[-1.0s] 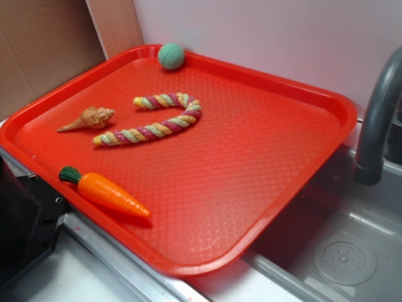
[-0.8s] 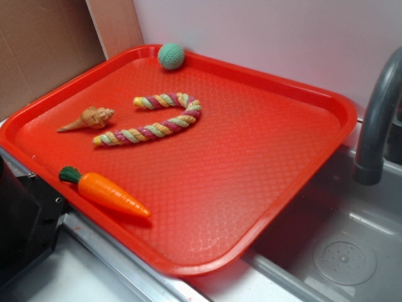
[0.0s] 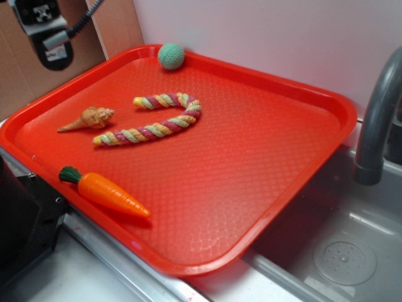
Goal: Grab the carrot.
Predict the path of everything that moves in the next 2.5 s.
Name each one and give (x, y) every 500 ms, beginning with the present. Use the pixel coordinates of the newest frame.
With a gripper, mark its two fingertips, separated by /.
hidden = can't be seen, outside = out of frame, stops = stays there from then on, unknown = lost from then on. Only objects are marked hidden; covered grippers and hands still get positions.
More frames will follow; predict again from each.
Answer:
orange toy carrot: (106, 193) (106, 193) (106, 193) (109, 191) (128, 182) (133, 177)
robot's right gripper: (48, 36)/(67, 59) (49, 36)/(67, 60) (51, 106)/(57, 140) (99, 146)/(99, 182) (131, 162)/(124, 201) (136, 176)/(134, 202)

